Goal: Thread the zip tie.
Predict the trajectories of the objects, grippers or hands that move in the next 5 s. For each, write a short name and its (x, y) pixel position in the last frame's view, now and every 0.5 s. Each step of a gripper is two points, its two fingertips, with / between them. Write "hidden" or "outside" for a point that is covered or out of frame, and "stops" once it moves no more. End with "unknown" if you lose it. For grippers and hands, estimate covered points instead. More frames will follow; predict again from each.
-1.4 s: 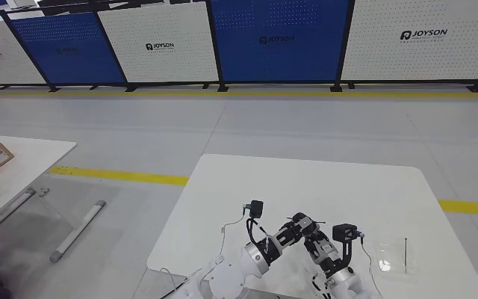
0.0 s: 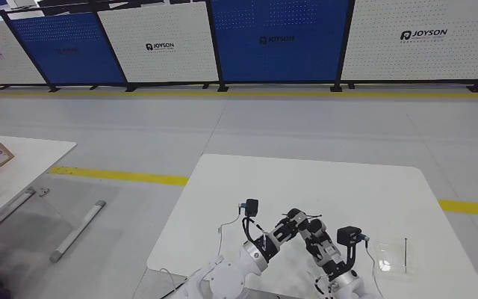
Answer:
black zip tie: (302, 216) (303, 217) (304, 219) (304, 220) (302, 220) (288, 211) (273, 202) (272, 202) (266, 198) stops
robot's left gripper: (306, 212)/(306, 212) (308, 215)/(308, 215) (309, 217)/(310, 217) (310, 216)/(310, 216) (310, 216)/(310, 215) (301, 206)/(301, 206) (275, 198)/(276, 198) (276, 198)/(276, 198) (269, 194)/(269, 193) (269, 194)/(269, 193) (264, 193)/(264, 193)
robot's right gripper: (296, 224)/(312, 221) (297, 223)/(309, 220) (299, 220)/(305, 219) (300, 220)/(300, 220) (299, 221)/(299, 221) (304, 220)/(315, 218) (346, 216)/(361, 219) (346, 216)/(361, 219) (385, 213)/(390, 220) stops

